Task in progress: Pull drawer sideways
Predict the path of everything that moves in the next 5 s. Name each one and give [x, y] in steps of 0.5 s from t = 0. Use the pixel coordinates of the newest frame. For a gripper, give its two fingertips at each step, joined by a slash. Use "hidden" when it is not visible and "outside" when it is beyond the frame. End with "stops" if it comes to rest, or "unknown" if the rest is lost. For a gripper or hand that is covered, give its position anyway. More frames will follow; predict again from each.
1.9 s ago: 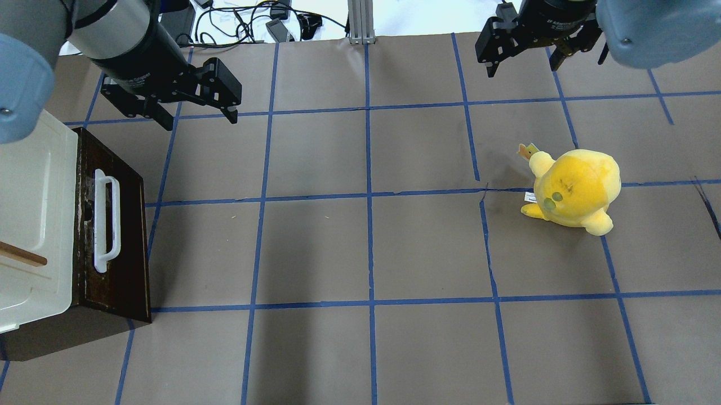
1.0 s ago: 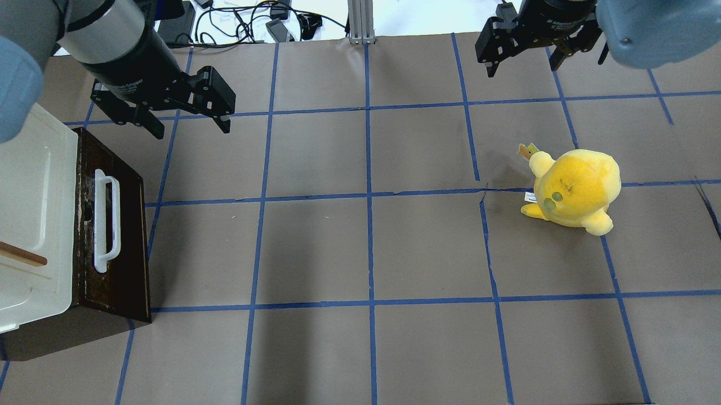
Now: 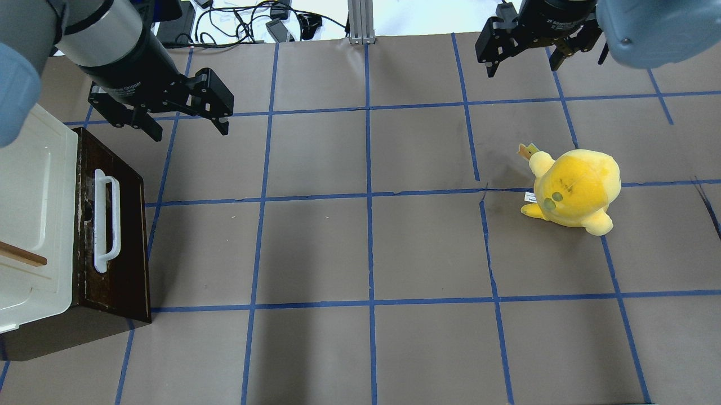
robot's left gripper: [167, 139]/[226, 131] [186, 178]/[240, 168] [161, 208]/[214, 204] [124, 229]/[177, 233] [95, 218]/[143, 237] [80, 190]/[122, 220] [87, 187]/[126, 217] [99, 194]/[136, 221] [99, 200]/[126, 222] [105, 208]/[115, 217] [109, 206]/[118, 215]

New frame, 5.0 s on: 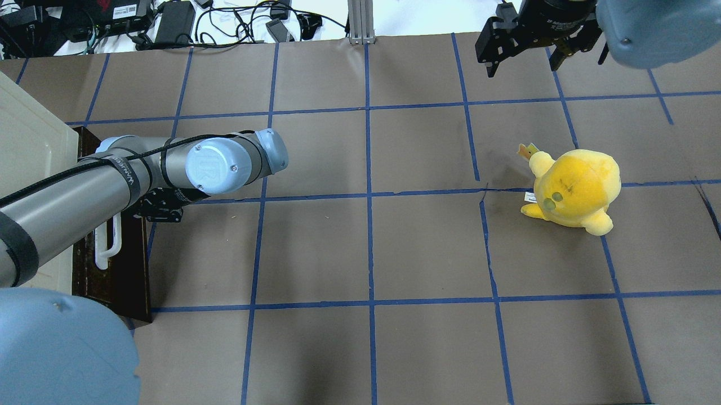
wooden drawer with white handle: [66, 224] [75, 223] [83, 223] [93, 222] [103, 221] [110, 220] [112, 219] [120, 218] [128, 217] [133, 218] [134, 218]
robot's left gripper: [109, 206]/[118, 215] [119, 203]/[129, 212] [127, 203]/[136, 211] [139, 201]/[148, 210] [150, 199]/[159, 208] [159, 197]/[167, 207] [164, 194]/[172, 204] [170, 191]/[177, 200] [179, 190]/[186, 200] [177, 187]/[189, 202] [164, 167]/[207, 193]

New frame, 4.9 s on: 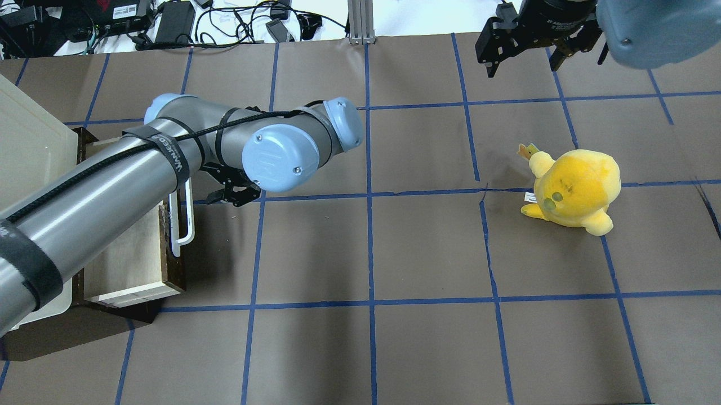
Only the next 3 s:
robot's left gripper: [168, 171]/[203, 198] [142, 168]/[201, 185] [105, 172]/[176, 171] [135, 141]/[196, 127] [176, 139]/[234, 127] [181, 138]/[241, 136] [166, 129]/[225, 125]

